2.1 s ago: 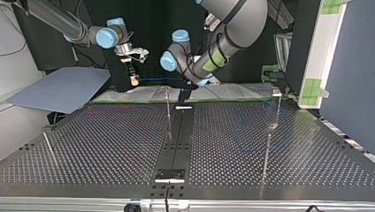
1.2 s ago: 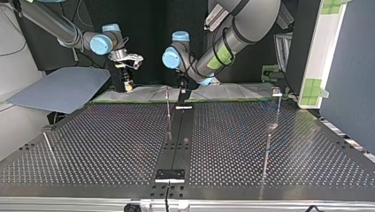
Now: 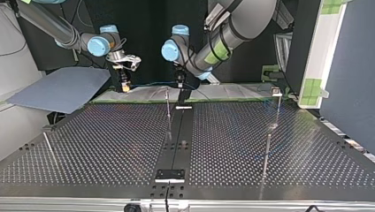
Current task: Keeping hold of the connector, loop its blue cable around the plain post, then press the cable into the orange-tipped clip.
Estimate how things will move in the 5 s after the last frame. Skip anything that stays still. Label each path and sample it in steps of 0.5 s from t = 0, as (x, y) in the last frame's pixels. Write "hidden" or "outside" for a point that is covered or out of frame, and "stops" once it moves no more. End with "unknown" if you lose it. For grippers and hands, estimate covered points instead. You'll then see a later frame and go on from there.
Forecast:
thin blue cable: (231, 114) (231, 115) (231, 117) (231, 118) (231, 118) (230, 119) (229, 120) (229, 121) (227, 121) (226, 122) (225, 124)
robot's left gripper: (180, 87) (180, 87) (180, 93) (181, 94) (183, 94) (182, 99) (182, 100) (182, 102) (182, 105) (183, 108) (186, 113)
robot's right gripper: (127, 87) (129, 85) (130, 86) (129, 87) (128, 88) (128, 90) (128, 90) (129, 91) (126, 95) (123, 99) (121, 101)

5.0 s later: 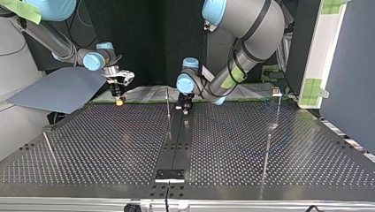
robot's left gripper: (186, 113) (187, 114) (187, 114) (184, 107) (182, 103) (185, 97) (177, 88) (171, 81) (174, 83) stops

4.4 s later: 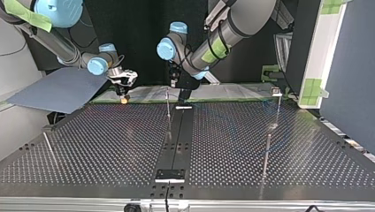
thin blue cable: (224, 119) (224, 119) (224, 119) (224, 119) (224, 119) (223, 119) (220, 119) (218, 119) (215, 118) stops
robot's left gripper: (175, 84) (176, 82) (177, 84) (183, 86) (189, 80) (196, 72) (204, 61) (214, 49) stops
robot's right gripper: (126, 99) (126, 99) (126, 99) (126, 99) (126, 99) (124, 101) (117, 108) (106, 114) (101, 115) stops

